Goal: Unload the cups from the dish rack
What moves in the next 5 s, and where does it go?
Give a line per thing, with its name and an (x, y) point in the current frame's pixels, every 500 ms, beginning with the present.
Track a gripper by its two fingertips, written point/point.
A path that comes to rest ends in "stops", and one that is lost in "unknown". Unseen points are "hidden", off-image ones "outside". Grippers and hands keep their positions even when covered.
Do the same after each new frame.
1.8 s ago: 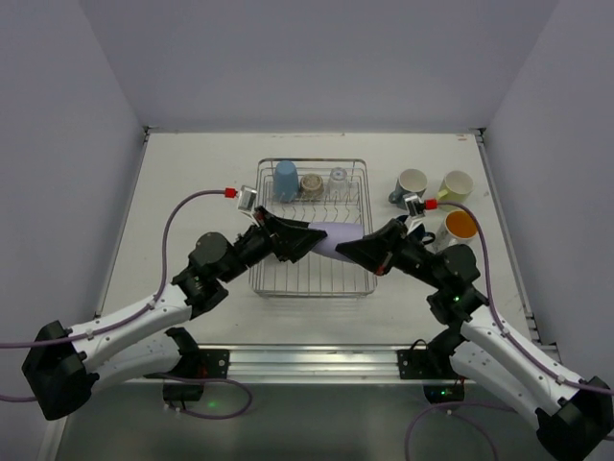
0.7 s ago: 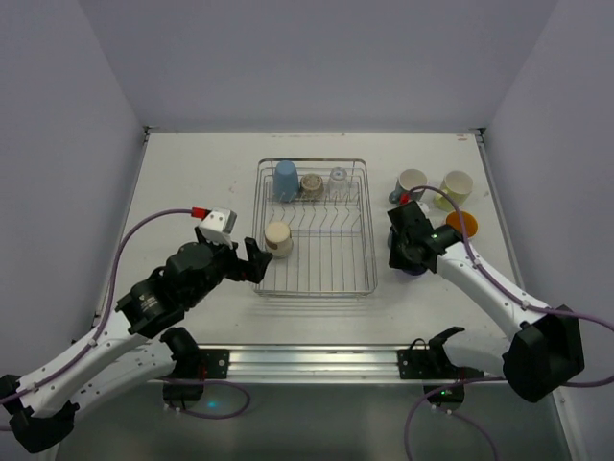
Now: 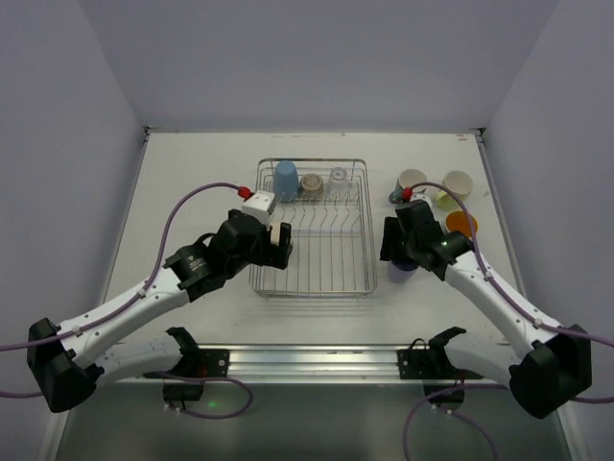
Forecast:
cream cup with brown band: (278, 239) (278, 239) (278, 239) (278, 239) (286, 230) (292, 227) (280, 230) (264, 214) (230, 175) (197, 187) (187, 219)
robot's left gripper: (259, 239)/(291, 248) (241, 228)/(274, 236) (211, 235)/(245, 240) (212, 237)/(246, 243) (224, 235)/(257, 243) (265, 237)/(291, 248) (280, 235)/(293, 246) (279, 231)/(280, 232) (264, 168)/(266, 168) (190, 182)/(192, 181) (195, 215)/(197, 214)
robot's right gripper: (382, 252)/(401, 254) (338, 244)/(364, 235) (270, 245)/(297, 230) (261, 239)/(287, 225) (276, 233)/(296, 224) (302, 219)/(319, 213) (293, 231)/(299, 225) (292, 232)/(293, 230) (316, 229)/(322, 229) (321, 243)/(339, 238) (317, 257)/(337, 249)

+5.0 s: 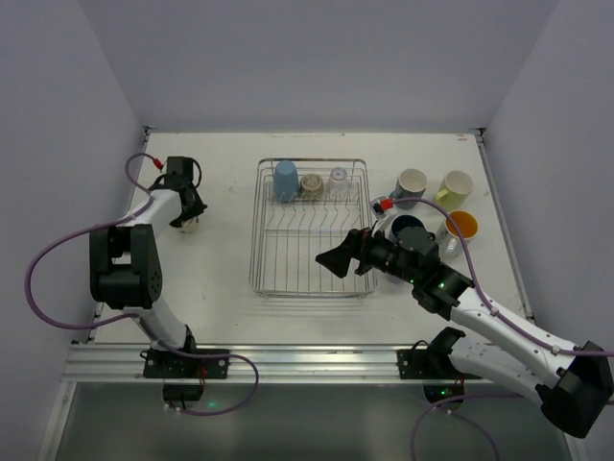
small clear glass: (338, 181) (338, 181) (338, 181) hidden hidden hidden hidden (281, 216) (278, 222) (259, 200) hidden
robot's left gripper: (195, 215)/(197, 214) (180, 210)/(208, 197) (200, 187)/(228, 182) (242, 224)/(265, 237) (242, 226)/(266, 239) (246, 227)/(269, 240) (265, 226)/(277, 233) (273, 228)/(277, 232) (272, 231)/(275, 234) (273, 223)/(273, 223) (241, 191)/(241, 191)
robot's right gripper: (317, 257)/(337, 249) (315, 252)/(337, 243) (318, 215)/(331, 212) (330, 181)/(352, 180) (328, 175)/(348, 174) (334, 174)/(350, 174) (327, 175)/(341, 175) (288, 214)/(294, 212) (288, 222)/(293, 221) (280, 225)/(287, 224) (303, 232)/(322, 226)

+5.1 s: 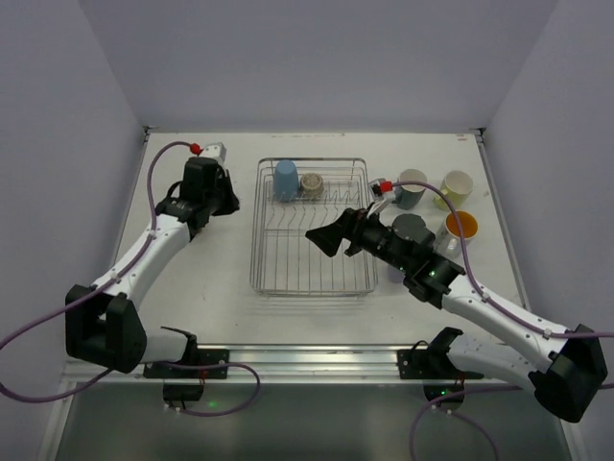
robot's left gripper: (237, 201)/(237, 201) (230, 219)/(230, 219) (221, 224)/(238, 225) (221, 188)/(247, 188) (226, 218)/(249, 224) (226, 220)/(249, 228) (240, 199)/(265, 201) (266, 164)/(294, 165) (273, 170)/(299, 173) (277, 167)/(296, 171) (272, 142)/(293, 144)
robot's right gripper: (307, 233)/(327, 227) (314, 240)/(337, 232) (315, 241)/(339, 233) (313, 239)/(335, 233) (297, 219)/(321, 213) (286, 203)/(316, 195) (309, 209)/(339, 201) (324, 224)/(352, 216) (322, 224)/(349, 216) (316, 226)/(341, 217) (311, 224)/(333, 218)

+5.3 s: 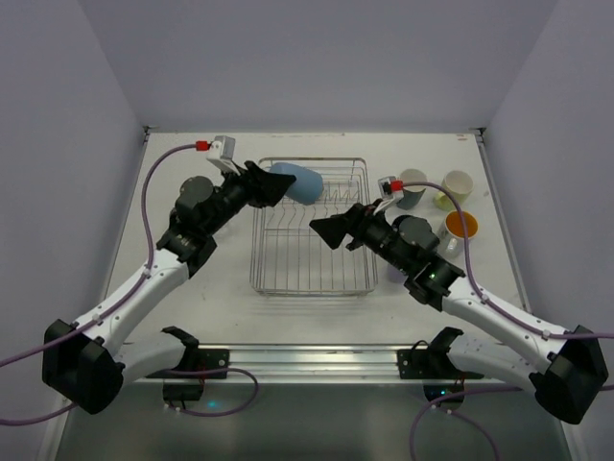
light blue plastic cup: (296, 182) (300, 204) (302, 217) (380, 218) (408, 242) (408, 249) (407, 254) stops
robot's left gripper: (278, 175)/(294, 177) (286, 197)/(292, 202) (286, 209)/(292, 215) (240, 215)/(265, 227) (230, 228)/(259, 239) (230, 228)/(259, 240) (231, 229)/(260, 240) (231, 229)/(260, 240) (231, 228)/(260, 240) (224, 226)/(253, 237) (225, 226)/(254, 238)
robot's right gripper: (312, 222)/(329, 217) (316, 220)/(325, 216) (312, 219)/(312, 219) (374, 212)/(374, 212) (400, 243)/(400, 243) (398, 242)/(398, 242) (392, 248)/(392, 248) (387, 249)/(399, 248) (377, 213)/(404, 212) (300, 172)/(331, 167) (295, 176)/(322, 173)

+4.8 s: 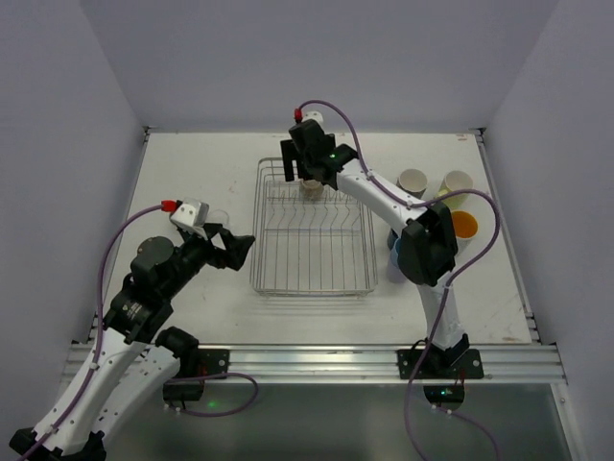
small speckled beige cup: (311, 185) (311, 185) (311, 182) (299, 179) (286, 212) (267, 216) (246, 226) hidden (205, 272) stops
robot's left gripper: (224, 226)/(254, 237) (226, 226)/(255, 238) (227, 227)/(256, 237) (239, 226)/(264, 237) (265, 222)/(279, 232) (276, 225)/(279, 228) (254, 235)/(255, 235) (225, 262)/(225, 262) (215, 273)/(221, 272) (210, 243)/(232, 237) (178, 190)/(214, 192)
robot's right gripper: (292, 170)/(321, 166) (299, 183)/(325, 180) (302, 183)/(323, 182) (288, 157)/(307, 159) (284, 208)/(293, 212) (269, 217)/(273, 222) (270, 222)/(277, 227) (302, 227)/(316, 223) (330, 242)/(348, 233) (339, 247)/(358, 236) (418, 233)/(442, 221)

